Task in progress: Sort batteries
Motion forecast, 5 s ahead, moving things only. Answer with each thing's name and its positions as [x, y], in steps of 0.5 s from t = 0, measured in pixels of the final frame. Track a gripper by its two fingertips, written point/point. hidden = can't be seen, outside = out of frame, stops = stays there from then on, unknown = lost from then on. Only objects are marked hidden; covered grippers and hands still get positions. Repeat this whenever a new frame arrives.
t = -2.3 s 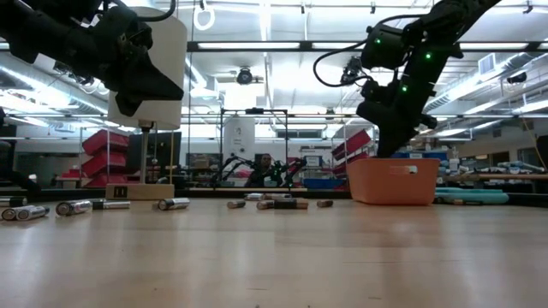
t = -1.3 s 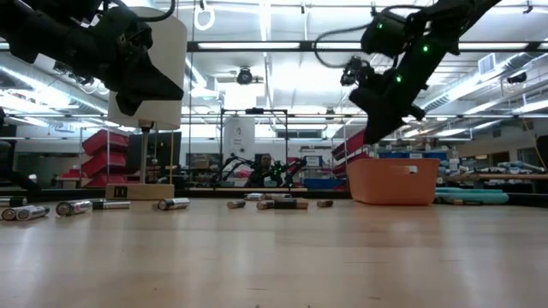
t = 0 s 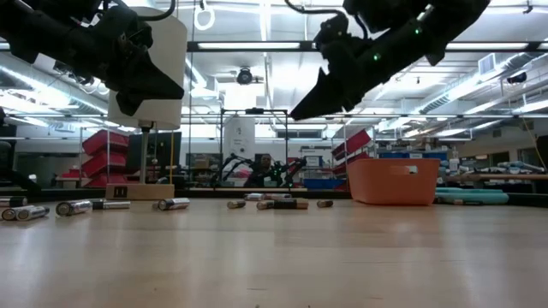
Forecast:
robot's right gripper: [291, 120]/[293, 121] [290, 173]/[292, 172] [293, 195]/[296, 191] [299, 202]/[302, 197] [302, 206]/[305, 200] [301, 206]/[303, 200] [292, 197]/[293, 191] [300, 199]/[301, 192] [301, 200]/[303, 196] [292, 217]/[295, 211] [294, 216]/[294, 215]

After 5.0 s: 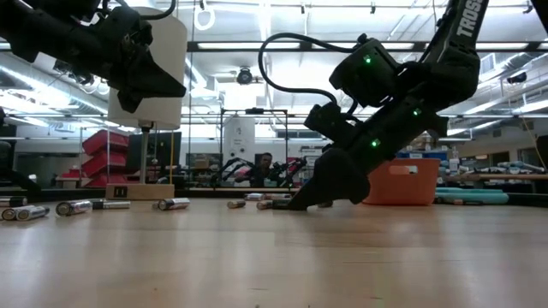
black and copper battery: [289, 204] [292, 160] [321, 130] [368, 135] [378, 149] hidden hidden hidden hidden hidden hidden
robot's right gripper: [294, 216]/[294, 215] [290, 178]/[291, 178] [322, 114]/[323, 114] [376, 140]/[379, 140] [381, 154]/[384, 155] [389, 161]/[392, 162] stops

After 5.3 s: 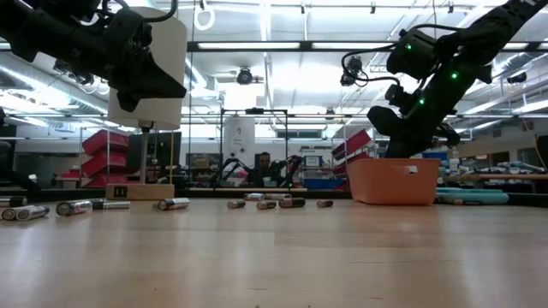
orange plastic bin: [393, 181] [393, 181] [393, 181] [393, 181] [393, 181] [393, 181] [393, 181] [390, 181] [377, 181] [372, 181] [372, 181]
robot's right gripper: [388, 161]/[394, 162] [376, 144]/[381, 145] [400, 120]/[401, 120] [437, 132]/[437, 132] [456, 161]/[456, 161] [461, 162]/[461, 162] [438, 167]/[438, 167] [422, 186]/[422, 186] [413, 189]/[413, 189] [410, 183]/[410, 183] [411, 193]/[411, 193]

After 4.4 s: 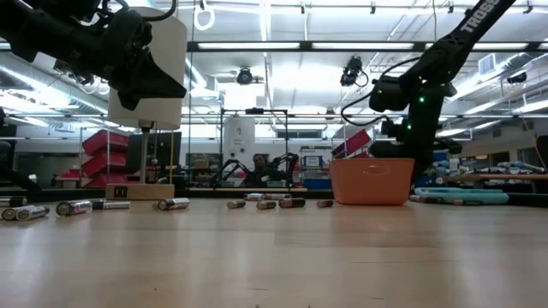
orange plastic bin: [372, 181] [372, 181] [372, 181] [372, 181] [372, 181] [368, 181] [365, 180] [362, 181] stops
black and copper battery: [419, 198] [419, 198] [420, 198] hidden hidden hidden [398, 198] stops
black and copper battery: [468, 203] [468, 203] [468, 203] [477, 203] [485, 204] stops
robot's right gripper: [410, 184]/[410, 184] [407, 185]/[407, 185] [416, 204]/[416, 204] [413, 182]/[413, 182] [400, 189]/[400, 189] [391, 193]/[391, 193] [390, 195]/[393, 194] [386, 194]/[395, 193] [381, 182]/[391, 182] [396, 183]/[405, 182] [396, 193]/[405, 191]

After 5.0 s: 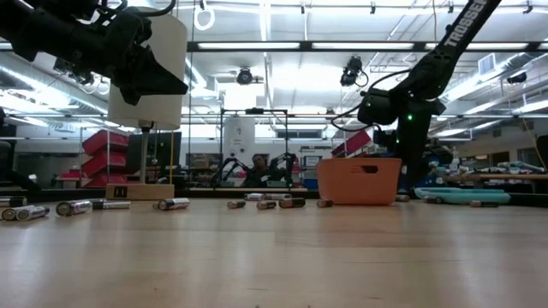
black and copper battery: [401, 198] [401, 198] [401, 198] [401, 198] [401, 198] [401, 198] [400, 196] [399, 193] [394, 176] [385, 137] [367, 124]
robot's right gripper: [396, 193]/[405, 191] [394, 193]/[403, 192] [396, 195]/[406, 193] [395, 196]/[405, 194] [396, 195]/[406, 194] [395, 202]/[404, 201] [393, 202]/[401, 201] [397, 202]/[399, 201] [396, 183]/[398, 183] [381, 136]/[383, 136] [357, 112]/[358, 112]

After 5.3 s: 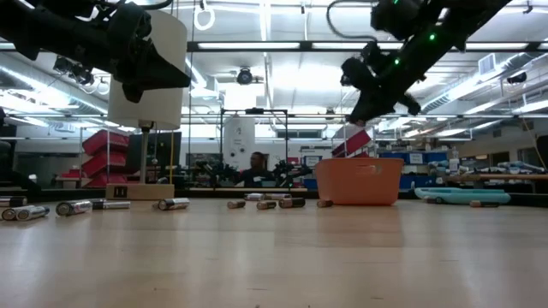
orange plastic bin: [360, 181] [360, 181] [360, 181] [360, 181] [360, 181] [360, 181] [358, 179] [354, 170] [348, 165] [339, 172] [334, 181]
robot's right gripper: [351, 125]/[353, 126] [344, 155]/[348, 156] [341, 147]/[349, 149] [372, 128]/[380, 131] [440, 155]/[448, 155] [435, 173]/[445, 171] [421, 182]/[430, 179] [433, 200]/[434, 200] [430, 201]/[430, 201] [420, 198]/[420, 198] [397, 179]/[397, 179]

